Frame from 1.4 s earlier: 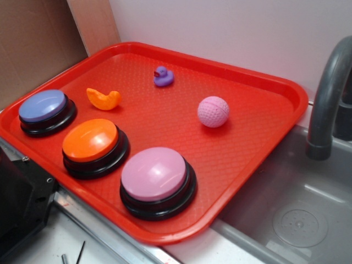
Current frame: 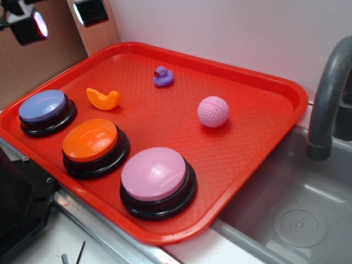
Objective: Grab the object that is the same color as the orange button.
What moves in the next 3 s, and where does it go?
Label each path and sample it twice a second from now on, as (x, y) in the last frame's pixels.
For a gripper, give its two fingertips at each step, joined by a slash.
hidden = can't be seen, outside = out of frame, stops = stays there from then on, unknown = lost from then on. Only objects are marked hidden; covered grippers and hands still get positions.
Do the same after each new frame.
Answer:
orange toy fruit slice: (103, 100) (103, 100) (103, 100) (104, 100) (106, 100) (105, 77) (85, 30)
robot's right gripper: (46, 40)/(96, 24) (72, 66)/(111, 48) (86, 97)/(120, 79) (101, 112)/(126, 97) (103, 112)/(119, 102) (105, 89)/(125, 83) (92, 40)/(114, 35)

